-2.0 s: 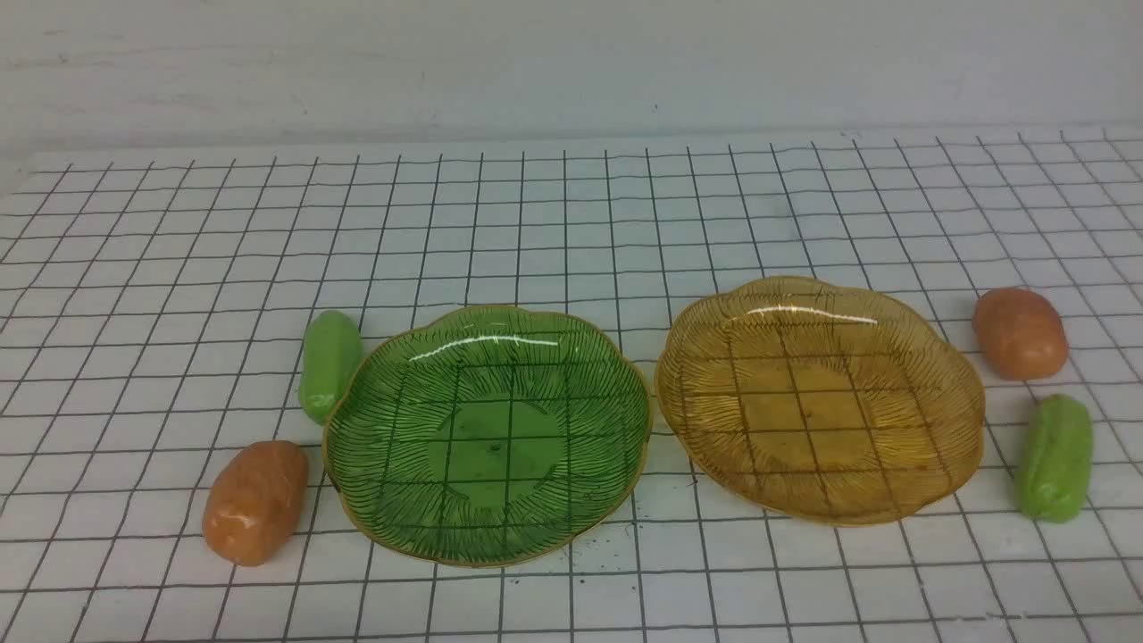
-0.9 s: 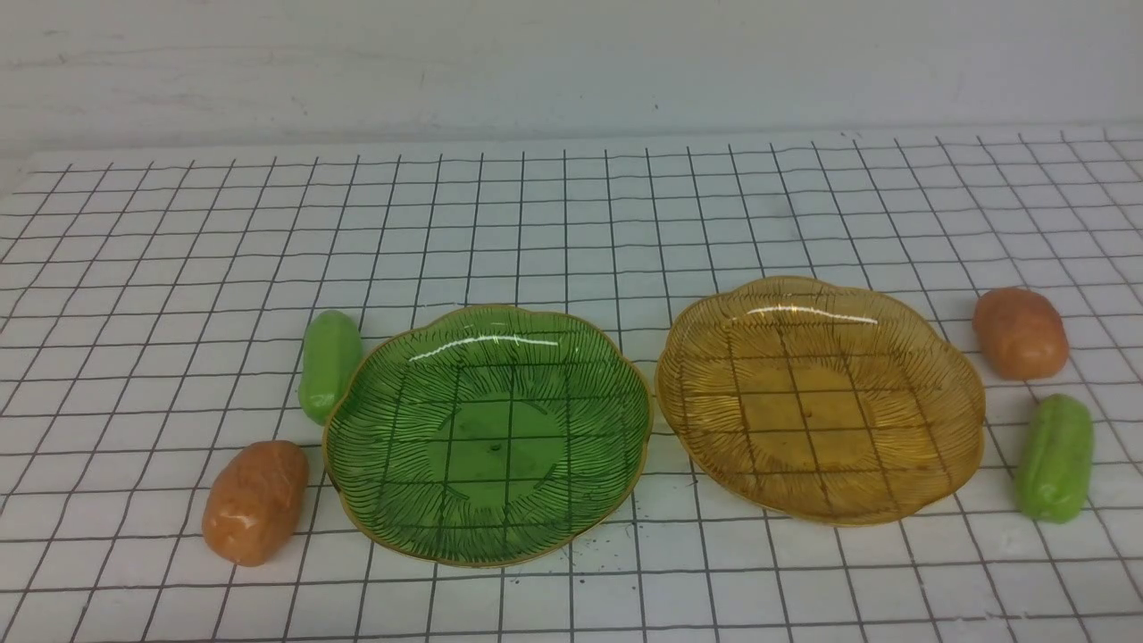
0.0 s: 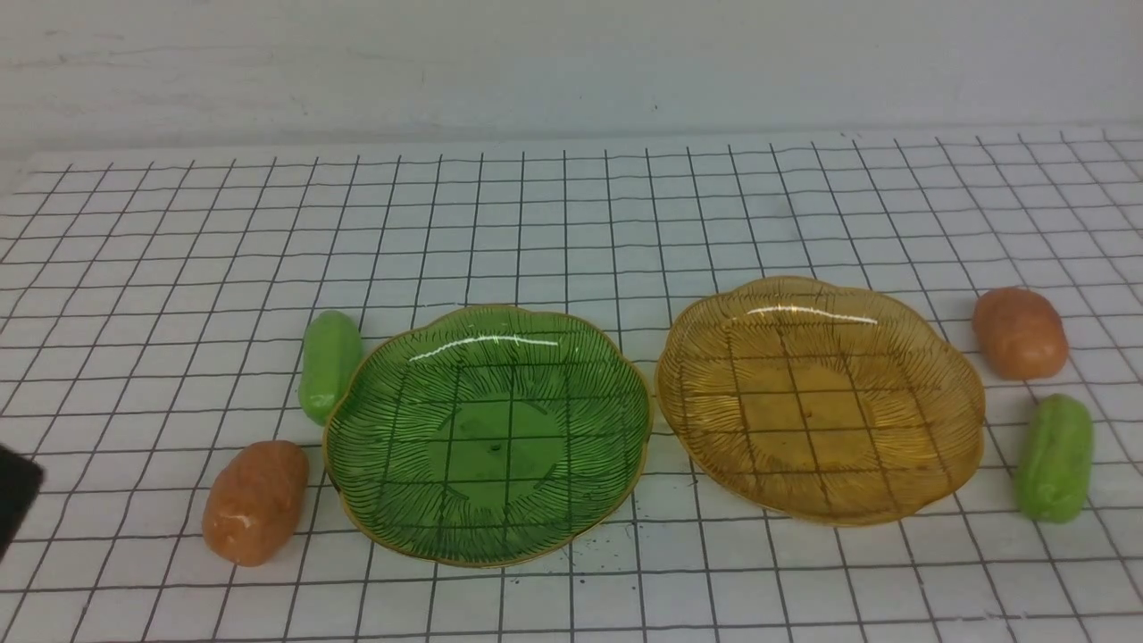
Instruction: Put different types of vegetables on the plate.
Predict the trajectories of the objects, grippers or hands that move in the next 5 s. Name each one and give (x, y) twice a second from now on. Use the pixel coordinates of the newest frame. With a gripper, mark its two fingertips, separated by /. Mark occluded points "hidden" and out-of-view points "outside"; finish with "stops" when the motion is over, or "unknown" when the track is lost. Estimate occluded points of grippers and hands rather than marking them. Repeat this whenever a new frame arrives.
green cucumber: (330, 366) (330, 366) (330, 366) (330, 366) (316, 334) (384, 370) (452, 405) (465, 413) stops
brown potato: (255, 502) (255, 502) (255, 502) (255, 502) (255, 502) (255, 502) (255, 502) (255, 502) (255, 502) (268, 476) (373, 337)
robot's left gripper: (2, 467)/(2, 467) (299, 434)/(303, 434) (283, 362)/(330, 361) (304, 344)/(360, 341) (302, 334)/(348, 333) (374, 310)/(424, 311) (428, 337)/(505, 359) (258, 383)/(261, 384) (195, 445)/(235, 445) (211, 504)/(289, 503) (257, 363)/(333, 357)

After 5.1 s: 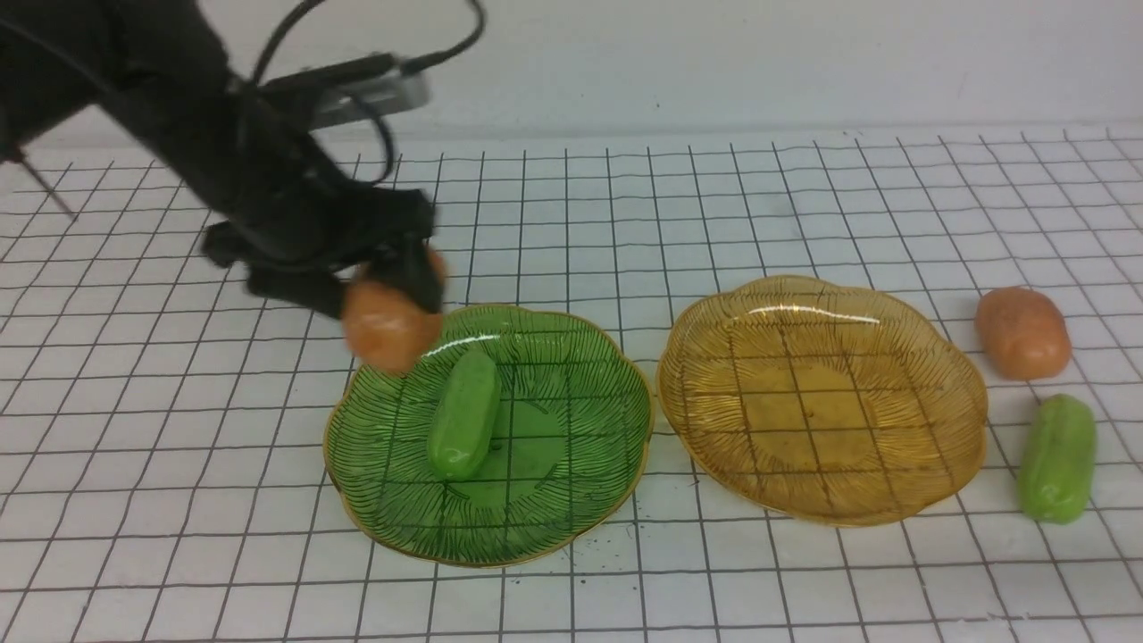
brown potato: (395, 309) (736, 358) (766, 380) (757, 359) (748, 338) (767, 363) (799, 401) (804, 404) stops
green cucumber: (1055, 457) (1055, 457) (1055, 457) (1055, 457) (1055, 457) (1055, 457) (1059, 459) (1081, 455) (1024, 394) (690, 364) (572, 432)
robot's left gripper: (346, 317)/(418, 309) (726, 356)/(793, 363) (740, 376)/(810, 386) (735, 355)/(813, 370) (725, 261)/(784, 265) (630, 163)/(630, 163) (523, 179)/(523, 179) (529, 183)/(529, 183) (487, 179)/(487, 179) (445, 171)/(445, 171) (445, 171)/(445, 171)
robot's right gripper: outside outside outside outside outside (1138, 466)/outside (1054, 402)/(1131, 418) (1055, 440)/(1125, 454) (1076, 341)/outside (597, 321)/(647, 323) (559, 350)/(641, 352)

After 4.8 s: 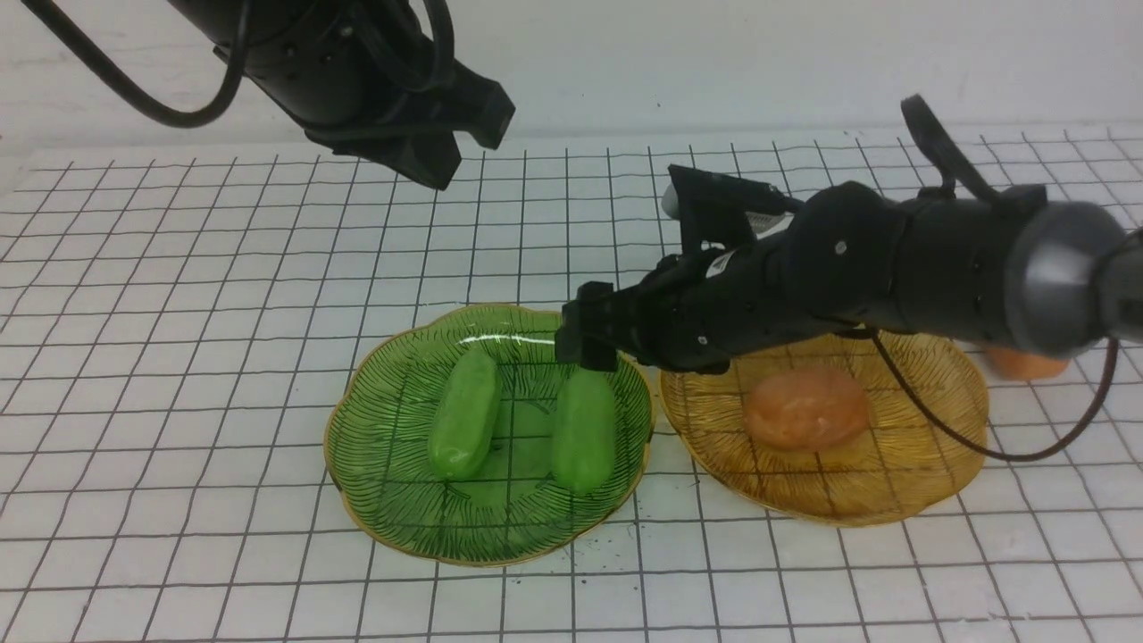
green cucumber: (586, 427) (550, 439) (541, 437) stops
brown potato: (1022, 332) (1022, 332) (1022, 332) (1023, 332) (1003, 335) (946, 341) (889, 347) (879, 370) stops
robot's left gripper: (445, 171)/(445, 171) (445, 171)/(445, 171) (444, 170)/(444, 170) (443, 170)/(443, 170) (465, 213)/(465, 213) (458, 227)/(458, 227) (452, 233)/(452, 233) stops
robot's right gripper: (565, 345)/(634, 348) (728, 272)/(795, 275) (1021, 263)/(1048, 267) (980, 321)/(1068, 331) (1005, 318)/(1076, 321) (908, 317)/(970, 333) (849, 360)/(918, 361) (875, 287)/(969, 287) outside outside outside

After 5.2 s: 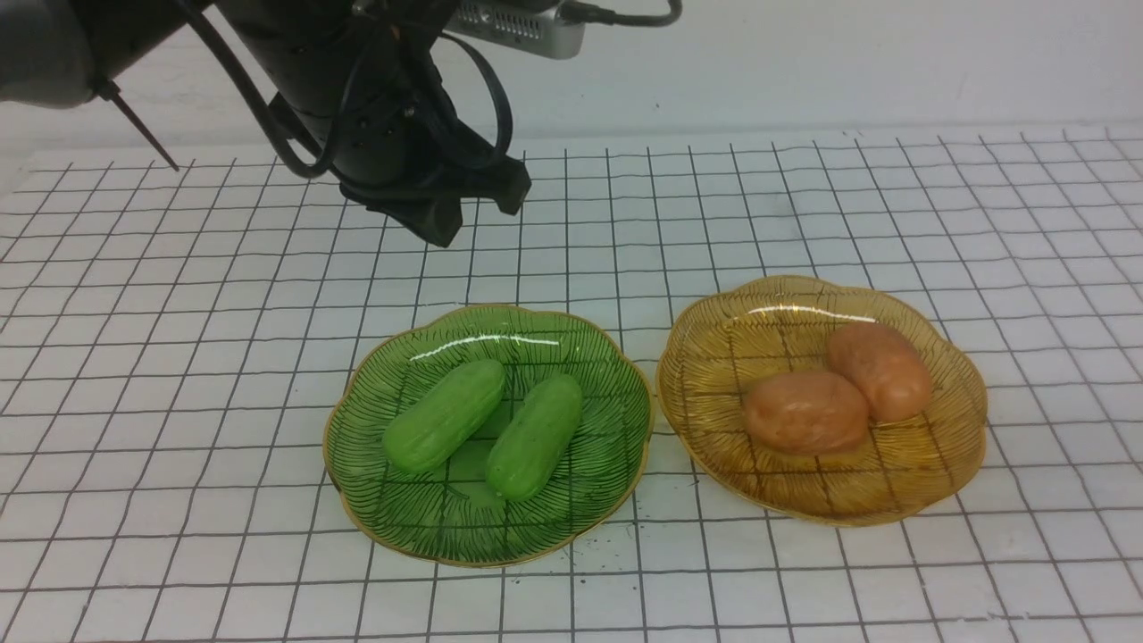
robot's left gripper: (446, 231)/(446, 231) (443, 230)/(443, 230) (428, 196)/(428, 196) (372, 123)/(372, 123) (90, 340)/(90, 340) outside outside outside (7, 516)/(7, 516) (51, 634)/(51, 634) outside

